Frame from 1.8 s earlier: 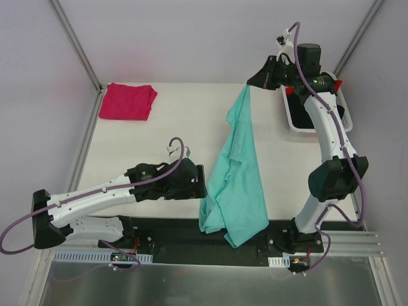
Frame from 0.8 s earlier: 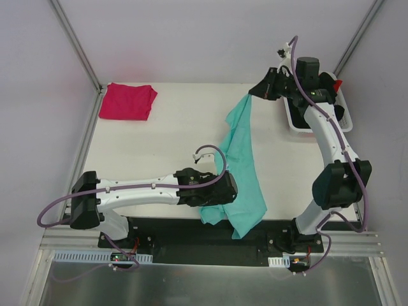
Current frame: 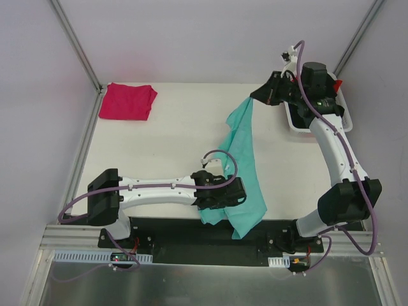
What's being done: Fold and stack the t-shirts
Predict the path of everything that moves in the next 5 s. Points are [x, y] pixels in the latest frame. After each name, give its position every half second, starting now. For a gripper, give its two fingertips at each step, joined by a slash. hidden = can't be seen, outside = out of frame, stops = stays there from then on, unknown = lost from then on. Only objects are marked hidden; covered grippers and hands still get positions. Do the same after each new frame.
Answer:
teal t-shirt: [237, 178] [237, 179] [237, 179] [237, 180] [230, 177] [198, 171] [189, 169] stops
robot's left gripper: [209, 203]/[231, 200] [200, 211]/[219, 209] [204, 209]/[220, 207] [213, 208]/[214, 208] [206, 191]/[206, 191] [154, 153]/[154, 152] [158, 158]/[158, 158] [154, 146]/[163, 144] [157, 166]/[164, 164] [154, 176]/[163, 173] [157, 176]/[166, 173]
robot's right gripper: [252, 94]/[252, 94] [252, 99]/[252, 99] [251, 101]/[251, 101] [249, 103]/[249, 103] [246, 106]/[246, 106] [247, 111]/[247, 111] [247, 113]/[247, 113] [244, 115]/[244, 115] [242, 122]/[242, 122] [242, 125]/[242, 125] [241, 125]/[241, 125]

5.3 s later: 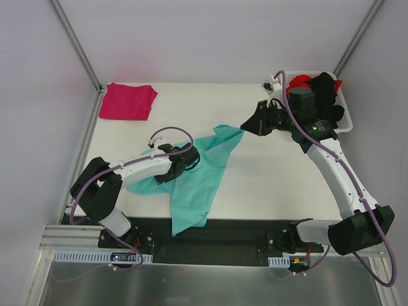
teal t-shirt: [190, 171] [190, 172] [191, 173] [190, 173] [188, 167] [187, 161] [190, 155] [193, 149] [201, 153] [215, 165] [218, 176]
robot's left gripper: [156, 178]/[165, 174] [157, 173]/[166, 169] [166, 171]/[166, 171] [165, 143]/[165, 143] [128, 134]/[129, 134] [120, 121]/[121, 121] [112, 122]/[112, 122] [128, 155]/[129, 155] [103, 102]/[103, 102] [114, 114]/[114, 114] [105, 165]/[105, 165]
robot's right gripper: [241, 126]/[241, 126] [242, 130]/[242, 130] [241, 132]/[241, 132] [242, 150]/[242, 150] [256, 143]/[256, 143] [267, 86]/[267, 86] [287, 59]/[287, 59] [273, 82]/[273, 82] [292, 80]/[292, 80] [293, 91]/[293, 91] [290, 124]/[290, 124]

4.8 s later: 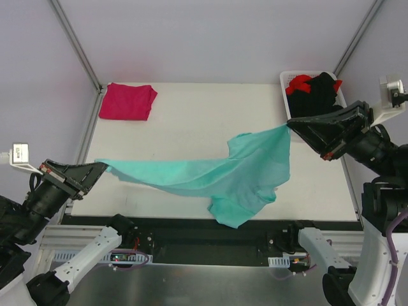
teal t-shirt: [226, 174] [201, 182] [214, 183] [218, 185] [218, 186] [219, 186] [218, 187] stops
robot's left gripper: [108, 160]/[108, 160] [141, 129]/[141, 129] [180, 149]/[180, 149] [173, 155]/[174, 155] [173, 160]/[173, 160] [162, 150]/[175, 147] [165, 156]/[177, 151] [169, 160]/[177, 152] stops
robot's right gripper: [289, 118]/[289, 118] [285, 115]/[285, 115] [273, 118]/[273, 118] [256, 122]/[256, 122] [257, 126]/[257, 126] [258, 130]/[258, 130] [257, 133]/[257, 133] [256, 136]/[256, 136] [256, 140]/[256, 140] stops

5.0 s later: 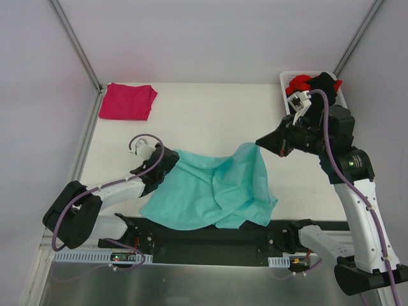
teal t-shirt: [215, 189] [215, 189] [215, 189] [215, 189] [215, 189] [215, 188] [215, 188] [215, 188] [210, 182] [196, 166] [206, 145]
robot's left gripper: [169, 160]/[175, 152] [170, 160]/[175, 153] [170, 157]/[176, 150] [170, 154]/[176, 147] [169, 155]/[175, 148] [171, 154]/[175, 150] [173, 149]/[175, 147] [173, 149]/[176, 146] [174, 149]/[174, 149] [140, 104]/[140, 103] [112, 100]/[112, 99]
robot's right gripper: [257, 141]/[257, 141] [257, 142]/[257, 142] [257, 143]/[257, 143] [257, 144]/[257, 144] [258, 144]/[258, 144] [258, 144]/[258, 144] [257, 144]/[257, 144] [257, 145]/[257, 145] [257, 145]/[257, 145] [258, 123]/[258, 123] [267, 74]/[267, 74]

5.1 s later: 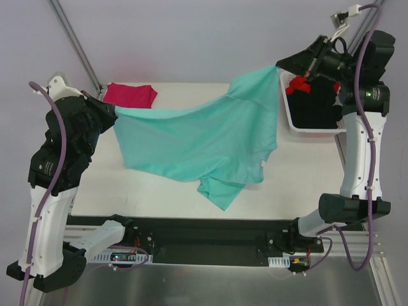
teal t-shirt: [211, 138] [204, 125] [211, 120] [211, 111] [214, 100] [214, 97] [208, 108] [207, 151] [211, 152] [217, 122] [222, 77]
robot's left gripper: [111, 104]/[112, 104] [101, 103]/[102, 103] [115, 87]/[116, 87] [101, 78]/[101, 78] [105, 62]/[105, 62] [92, 40]/[93, 40] [85, 64]/[85, 63] [49, 93]/[49, 93] [86, 68]/[86, 68] [134, 57]/[135, 57] [136, 38]/[137, 38]
robot's right gripper: [277, 63]/[277, 63] [288, 44]/[288, 44] [283, 40]/[283, 40] [284, 40]/[284, 40] [293, 24]/[293, 24] [313, 12]/[313, 12] [311, 26]/[311, 26] [324, 103]/[324, 103] [311, 47]/[311, 47] [293, 27]/[293, 27] [290, 22]/[290, 22]

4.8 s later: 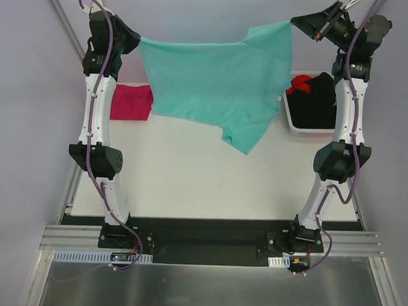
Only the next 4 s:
teal t-shirt: [222, 80] [220, 70] [214, 109] [208, 144] [206, 150] [202, 153] [189, 166] [193, 145] [205, 97]
robot's left gripper: [138, 34]/[138, 34] [132, 62]/[133, 62] [143, 121]/[143, 121] [138, 137]/[138, 137] [141, 159]/[141, 159] [127, 145]/[127, 145] [86, 93]/[86, 93] [125, 71]/[125, 71] [147, 40]/[148, 39]
robot's right gripper: [293, 19]/[293, 19] [281, 47]/[281, 47] [261, 121]/[261, 121] [258, 156]/[258, 156] [258, 176]/[258, 176] [267, 155]/[267, 155] [301, 113]/[301, 113] [264, 81]/[264, 81] [270, 38]/[270, 38]

